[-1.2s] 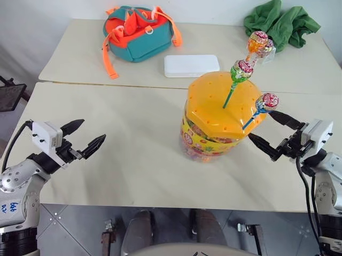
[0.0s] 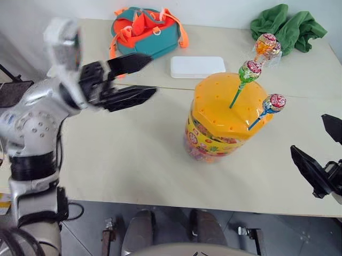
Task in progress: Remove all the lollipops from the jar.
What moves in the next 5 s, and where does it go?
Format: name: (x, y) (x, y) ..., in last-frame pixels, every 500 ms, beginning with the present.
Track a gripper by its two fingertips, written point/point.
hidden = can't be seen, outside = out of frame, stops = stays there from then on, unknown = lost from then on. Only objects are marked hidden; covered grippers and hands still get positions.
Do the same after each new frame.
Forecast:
green lollipop: (245, 81) (245, 81) (245, 81) (191, 69) (105, 121) (98, 157) (98, 162) stops
blue lollipop: (269, 109) (269, 109) (269, 109) (269, 109) (269, 109) (269, 109) (268, 108) (292, 101) (317, 111) (297, 149) (295, 149)
brown lollipop with white stick: (267, 55) (267, 55) (267, 55) (266, 55) (265, 54) (265, 55) (265, 54) (263, 53) (261, 52) (259, 51) (262, 53)
left gripper: (158, 89)/(153, 58) (215, 96)/(213, 72) (250, 97)/(248, 87) (196, 80)/(194, 76) (109, 126)/(106, 123) (108, 150)/(104, 136) (123, 132)/(121, 102) (130, 137)/(133, 104) (142, 151)/(148, 115) (138, 127)/(139, 92) (131, 104)/(129, 75)
right gripper: (291, 146)/(322, 115) (290, 142)/(323, 112) (289, 141)/(325, 114) (278, 154)/(307, 116) (264, 171)/(279, 124) (254, 152)/(266, 112) (239, 130)/(247, 100) (272, 119)/(275, 110) (307, 124)/(309, 121) (297, 123)/(306, 110) (265, 82)/(279, 67)

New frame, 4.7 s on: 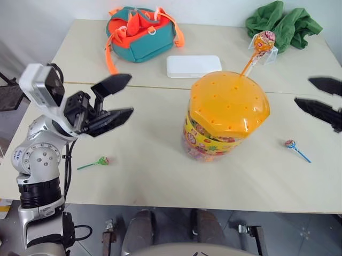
brown lollipop with white stick: (259, 51) (265, 54) (261, 53) (266, 66) (281, 100) (295, 134) hidden hidden hidden hidden hidden
orange lollipop: (259, 49) (262, 49) (258, 47) (255, 47) (255, 47) (255, 47) (257, 48) (259, 47) (261, 40) (270, 74) (281, 117)
left gripper: (134, 109)/(132, 76) (130, 100)/(127, 74) (131, 102)/(128, 76) (136, 110)/(134, 83) (143, 127)/(144, 97) (151, 144)/(154, 110) (146, 125)/(147, 93) (140, 97)/(136, 70) (140, 91)/(137, 65) (141, 103)/(137, 76) (143, 120)/(138, 93)
right gripper: (294, 99)/(308, 79) (245, 71)/(260, 58) (247, 73)/(259, 57) (255, 84)/(266, 70) (275, 114)/(283, 103) (296, 143)/(301, 137) (289, 121)/(298, 105) (257, 82)/(267, 55) (241, 61)/(245, 53) (248, 80)/(254, 69) (261, 109)/(272, 89)

